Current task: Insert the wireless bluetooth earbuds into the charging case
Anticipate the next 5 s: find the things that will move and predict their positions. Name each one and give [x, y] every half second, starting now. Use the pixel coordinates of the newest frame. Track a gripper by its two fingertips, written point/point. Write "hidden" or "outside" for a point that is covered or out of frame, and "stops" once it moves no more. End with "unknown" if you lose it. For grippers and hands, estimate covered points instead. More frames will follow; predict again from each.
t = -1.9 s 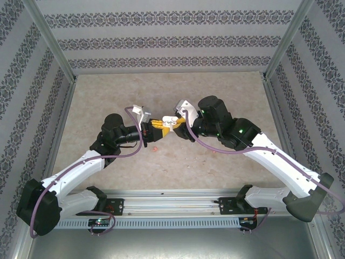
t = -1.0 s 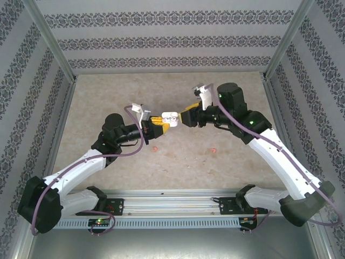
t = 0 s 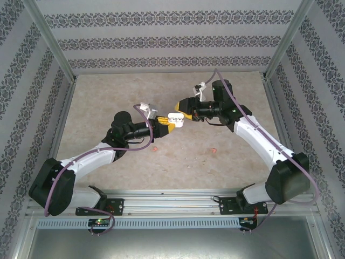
white charging case: [176, 120] [175, 119] [174, 121] [173, 122] [174, 120] [177, 118] hidden hidden [172, 113] [176, 117] [177, 119]
robot's left gripper: [173, 122]/[174, 124] [172, 121]/[173, 123] [171, 122]/[172, 124] [168, 123]/[170, 125] [171, 123]/[173, 124] [178, 121]/[180, 121] [175, 114]/[180, 116] [163, 111]/[171, 113] [169, 112]/[172, 113] [171, 116]/[176, 116] [171, 116]/[176, 117]
robot's right gripper: [175, 109]/[179, 113] [173, 111]/[176, 114] [175, 110]/[178, 112] [182, 109]/[187, 111] [201, 123]/[208, 127] [203, 137]/[209, 142] [201, 139]/[208, 143] [192, 136]/[199, 140] [188, 134]/[196, 137] [183, 121]/[185, 123] [179, 117]/[180, 118]

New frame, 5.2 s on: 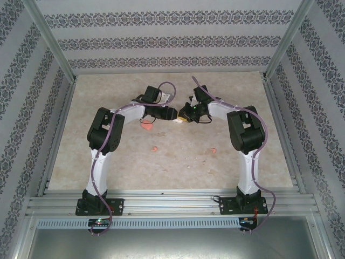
pink charging case: [147, 125] [147, 125] [147, 125] hidden hidden hidden [139, 126] [137, 126] [137, 126] [138, 126] hidden
robot's left gripper: [171, 115]/[176, 116] [147, 103]/[154, 103] [127, 129]/[136, 128] [123, 141]/[133, 139] [123, 141]/[133, 139] [121, 140]/[132, 138] [122, 143]/[132, 140] [118, 138]/[128, 134] [123, 142]/[131, 138] [121, 135]/[128, 129] [120, 135]/[127, 129]
robot's right gripper: [179, 117]/[181, 118] [179, 107]/[181, 108] [147, 114]/[154, 112] [144, 125]/[154, 121] [143, 130]/[152, 124] [143, 131]/[151, 124] [140, 133]/[146, 126] [146, 139]/[151, 134] [149, 145]/[156, 137] [139, 130]/[147, 122] [139, 132]/[145, 123]

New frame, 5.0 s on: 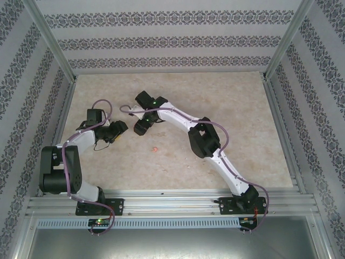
pink charging case: hidden [139, 127] [147, 128] [151, 129] [152, 128] [152, 127] [151, 120] [149, 110] [151, 114] stops
robot's left gripper: [120, 135]/[127, 128] [121, 136]/[127, 130] [128, 135]/[133, 131] [143, 135]/[147, 132] [150, 132]/[152, 130] [151, 131]/[152, 131] [150, 119]/[151, 119] [146, 110]/[147, 111] [148, 114]/[149, 115] stops
robot's right gripper: [138, 132]/[145, 123] [140, 132]/[144, 126] [152, 139]/[156, 134] [153, 135]/[157, 129] [153, 136]/[157, 130] [153, 138]/[158, 129] [156, 120]/[164, 112] [157, 114]/[164, 111] [154, 113]/[159, 111] [154, 109]/[159, 108] [163, 105]/[170, 107]

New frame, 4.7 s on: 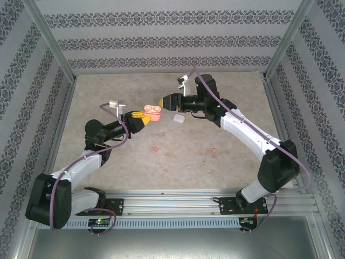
pink charging case: [152, 113] [147, 114] [141, 121] [137, 128] [137, 130] [137, 130] [136, 130] [137, 130] [137, 130] [138, 129] [139, 132]
pink earbud: [155, 149] [155, 149] [155, 149] [155, 149] [156, 149] [157, 149] [158, 149] [161, 148] [164, 147] [168, 145] hidden
robot's left gripper: [149, 115]/[149, 116] [145, 115]/[146, 117] [137, 124]/[139, 126] [134, 132]/[136, 133] [134, 132]/[136, 134] [134, 133]/[136, 134] [134, 133]/[136, 134] [135, 133]/[136, 134] [135, 132]/[137, 132] [135, 132]/[137, 132] [137, 133]/[139, 134]
robot's right gripper: [160, 103]/[165, 104] [167, 108]/[174, 110] [152, 147]/[161, 149] [149, 148]/[158, 149] [153, 149]/[158, 149] [155, 150]/[158, 150] [156, 149]/[159, 149] [167, 144]/[171, 144] [174, 145]/[179, 144] [166, 142]/[175, 143] [167, 145]/[174, 146]

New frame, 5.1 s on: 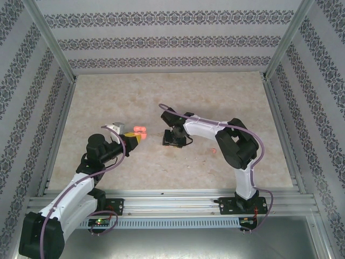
pink earbud: hidden [167, 144] hidden hidden hidden hidden hidden [159, 144] stops
robot's left gripper: [137, 135]/[139, 135] [137, 136]/[139, 137] [137, 137]/[138, 138] [134, 137]/[136, 138] [132, 136]/[134, 137] [130, 136]/[132, 137] [136, 137]/[137, 138] stops
robot's right gripper: [167, 145]/[174, 146] [168, 143]/[171, 143] [161, 142]/[162, 141] [158, 144]/[163, 142] [170, 145]/[176, 142] [167, 139]/[176, 139] [157, 144]/[166, 144] [155, 143]/[163, 143] [158, 141]/[164, 141] [157, 142]/[163, 142] [159, 143]/[162, 143]

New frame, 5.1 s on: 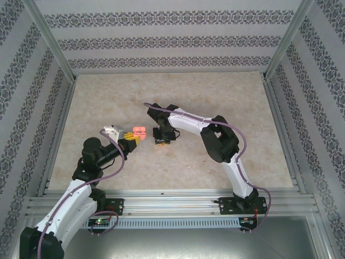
pink charging case: [139, 133] [142, 134] [147, 125] [150, 122] [150, 122] [150, 121] stops
pink earbud: [161, 145] [162, 133] [157, 115] hidden hidden hidden hidden hidden hidden hidden hidden
robot's left gripper: [136, 135]/[138, 137] [139, 136]/[140, 138] [143, 127]/[144, 128] [147, 125]/[149, 127] [148, 124]/[149, 126] stops
robot's right gripper: [160, 144]/[163, 144] [161, 127]/[162, 127] [158, 110]/[159, 109] [149, 115]/[150, 114] [147, 118]/[148, 117] [146, 120]/[147, 118] [146, 121]/[149, 117] [146, 123]/[151, 118] [145, 121]/[151, 116] [145, 116]/[153, 112] [172, 106]/[180, 106]

